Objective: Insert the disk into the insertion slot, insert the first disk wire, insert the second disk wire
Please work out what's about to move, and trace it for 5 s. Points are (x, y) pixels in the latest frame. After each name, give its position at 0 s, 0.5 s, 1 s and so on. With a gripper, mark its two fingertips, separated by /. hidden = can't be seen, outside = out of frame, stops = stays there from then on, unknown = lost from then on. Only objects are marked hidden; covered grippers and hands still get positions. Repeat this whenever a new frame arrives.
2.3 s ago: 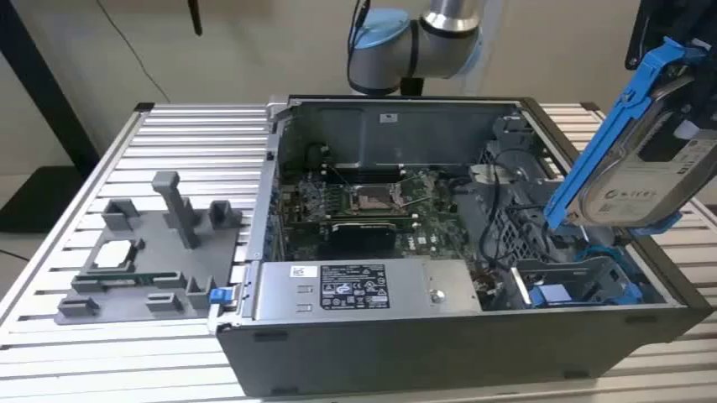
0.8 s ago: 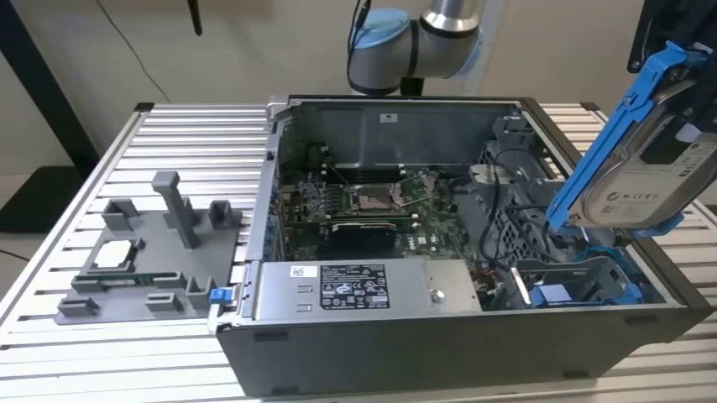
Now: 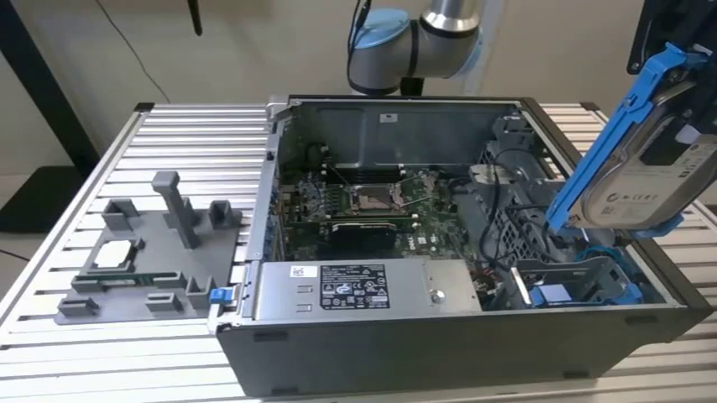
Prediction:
hard disk in blue caddy: (660, 148) (659, 152) (657, 157) (651, 167) (646, 174) (642, 180) (637, 187) (634, 191) (630, 195) (627, 198) (624, 202)
gripper: (642, 151)/(642, 151) (641, 154)/(641, 154) (637, 160)/(637, 160) (631, 169)/(631, 169) (627, 178)/(627, 178) (623, 187)/(623, 187) (621, 190)/(621, 190) (619, 192)/(619, 192) (615, 197)/(615, 197) (611, 201)/(611, 201) (608, 205)/(608, 205)

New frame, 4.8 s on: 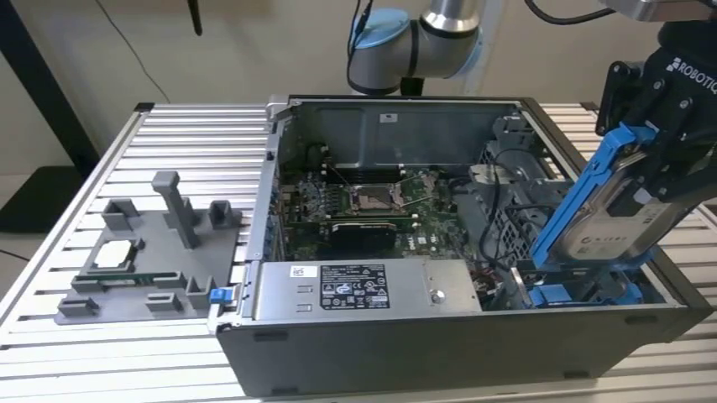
hard disk in blue caddy: (625, 200) (622, 204) (618, 208) (615, 211) (612, 215) (609, 218) (605, 222) (603, 224) (599, 228) (589, 241) (560, 283)
gripper: (610, 204)/(610, 204) (607, 207)/(607, 207) (605, 211)/(605, 211) (602, 214)/(602, 214) (598, 217)/(598, 217) (595, 220)/(595, 220) (591, 223)/(591, 223) (588, 224)/(588, 224) (586, 229)/(586, 229) (581, 235)/(581, 235) (565, 196)/(613, 266)

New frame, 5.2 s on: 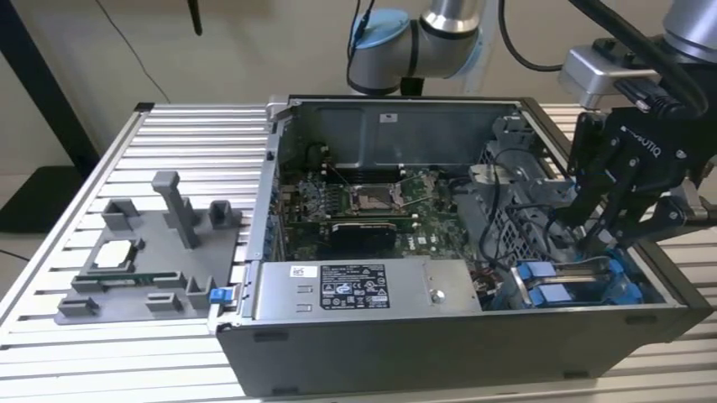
gripper: (565, 196)/(613, 266) (565, 193)/(614, 263) (567, 187)/(616, 256) (560, 180)/(607, 246) (553, 172)/(597, 236) (550, 174)/(593, 236) (549, 176)/(591, 238) (548, 175)/(589, 238) (548, 175)/(589, 238) (548, 175)/(589, 238) (561, 212)/(561, 212)

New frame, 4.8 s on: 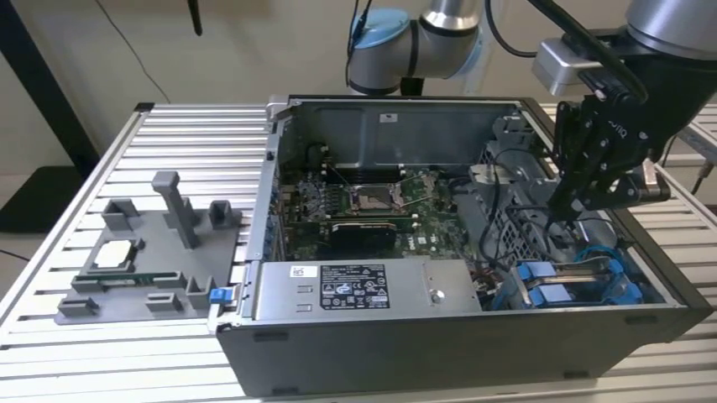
gripper: (548, 175)/(588, 238) (561, 212)/(561, 212) (560, 212)/(560, 212) (560, 214)/(560, 214) (561, 215)/(561, 215) (561, 216)/(561, 216) (563, 219)/(563, 219) (572, 224)/(572, 224) (578, 230)/(578, 230) (581, 232)/(581, 232) (583, 235)/(583, 235)

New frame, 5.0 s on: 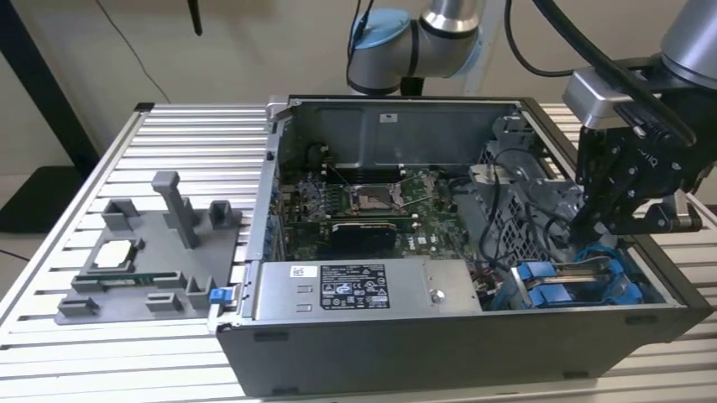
gripper: (583, 235)/(583, 235) (585, 237)/(585, 237) (587, 239)/(587, 239) (589, 241)/(589, 241) (591, 243)/(591, 243) (593, 244)/(593, 244) (596, 247)/(596, 247) (601, 251)/(601, 251) stops

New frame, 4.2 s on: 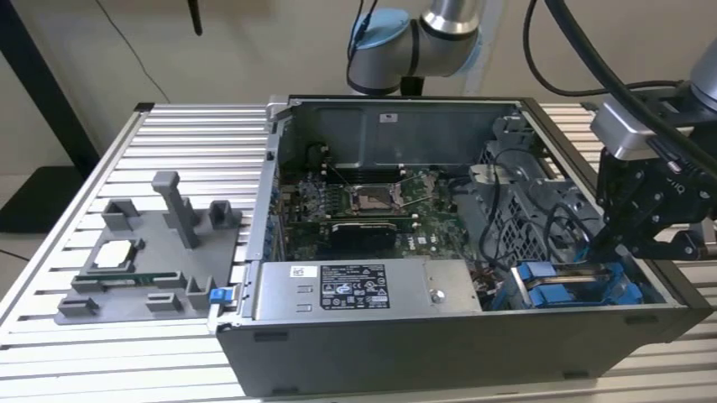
gripper: (604, 255)/(604, 255) (603, 257)/(603, 257) (598, 254)/(598, 254) (598, 257)/(598, 257) (595, 259)/(595, 259) (593, 259)/(593, 259) (593, 260)/(593, 260) (594, 261)/(594, 261) (592, 264)/(592, 264) (580, 221)/(625, 289) (589, 208)/(637, 277)

